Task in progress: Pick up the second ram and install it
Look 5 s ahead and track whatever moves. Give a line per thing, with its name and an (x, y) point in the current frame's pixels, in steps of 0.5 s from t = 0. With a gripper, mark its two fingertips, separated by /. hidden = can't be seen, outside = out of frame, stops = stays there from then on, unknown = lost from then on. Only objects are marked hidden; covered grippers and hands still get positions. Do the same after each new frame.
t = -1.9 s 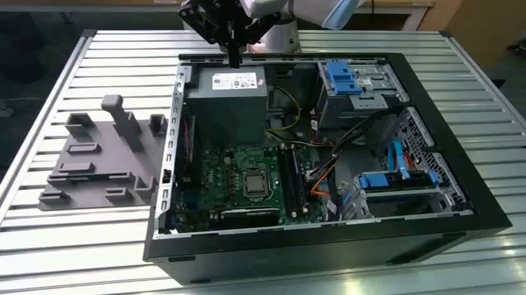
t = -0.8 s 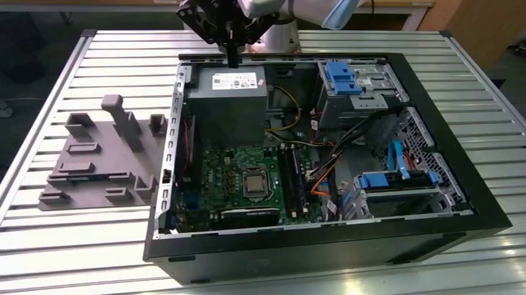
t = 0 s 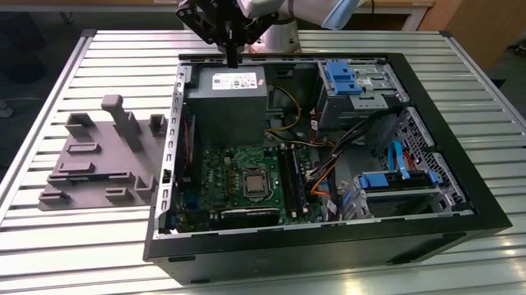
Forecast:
gripper: (235, 68)/(233, 68) (230, 68)/(228, 68) (230, 68)/(228, 68) (229, 68)/(227, 68) (228, 69)/(226, 69) (228, 69)/(226, 69) (226, 69)/(224, 69) (224, 70)/(222, 70) (224, 70)/(222, 70) (222, 70)/(220, 70) (218, 71)/(216, 71)

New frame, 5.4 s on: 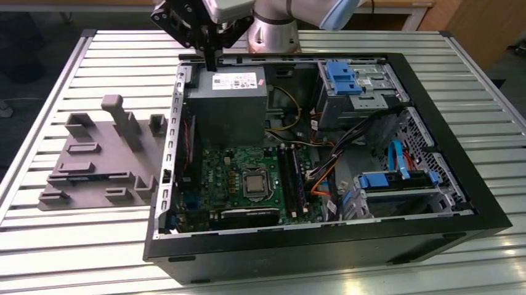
gripper: (215, 71)/(213, 71) (211, 71)/(209, 71) (208, 71)/(206, 71) (206, 72)/(204, 72) (204, 72)/(202, 72) (202, 73)/(200, 73) (199, 73)/(197, 73) (197, 73)/(195, 73) (195, 74)/(193, 74) stops

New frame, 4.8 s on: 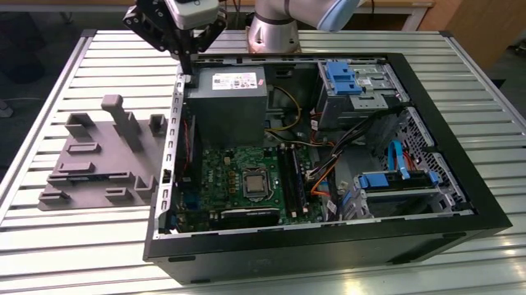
gripper: (192, 74)/(190, 74) (190, 75)/(189, 75) (189, 75)/(187, 75) (187, 75)/(185, 75) (185, 76)/(183, 76) (184, 76)/(182, 76) (182, 77)/(180, 77) (180, 77)/(179, 77) (179, 77)/(177, 77) stops

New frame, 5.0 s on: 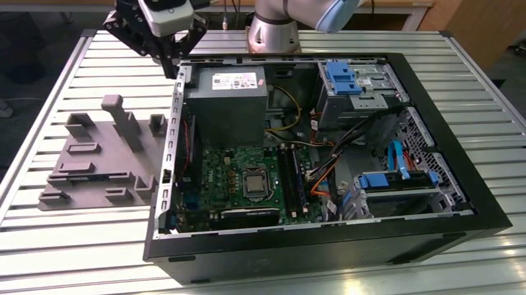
gripper: (175, 78)/(173, 78) (173, 78)/(171, 78) (170, 79)/(168, 79) (166, 79)/(164, 79) (161, 80)/(159, 80) (157, 80)/(155, 80) (154, 80)/(152, 80) (151, 81)/(149, 81) (148, 81)/(146, 81) (145, 82)/(143, 82) (143, 82)/(141, 82)

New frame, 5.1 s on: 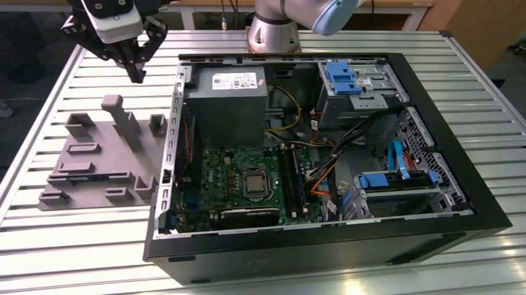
gripper: (142, 82)/(140, 82) (140, 82)/(138, 82) (137, 83)/(135, 83) (135, 83)/(133, 83) (133, 84)/(131, 84) (130, 84)/(128, 84) (128, 85)/(126, 85) (125, 85)/(123, 85) (123, 85)/(121, 85) (120, 86)/(118, 86) (118, 86)/(116, 86)

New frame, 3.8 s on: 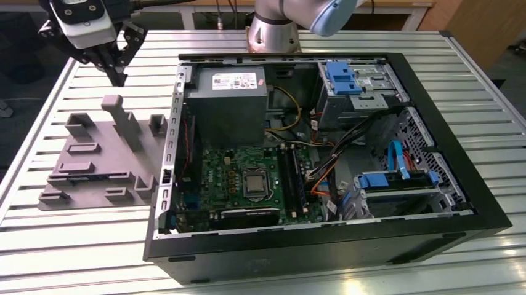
gripper: (124, 85)/(122, 85) (121, 86)/(119, 86) (119, 86)/(117, 86) (116, 86)/(114, 86) (114, 87)/(112, 87) (111, 87)/(109, 87) (108, 87)/(106, 87) (104, 88)/(102, 88) (97, 89)/(95, 89) (87, 93)/(85, 93) (80, 97)/(77, 97)

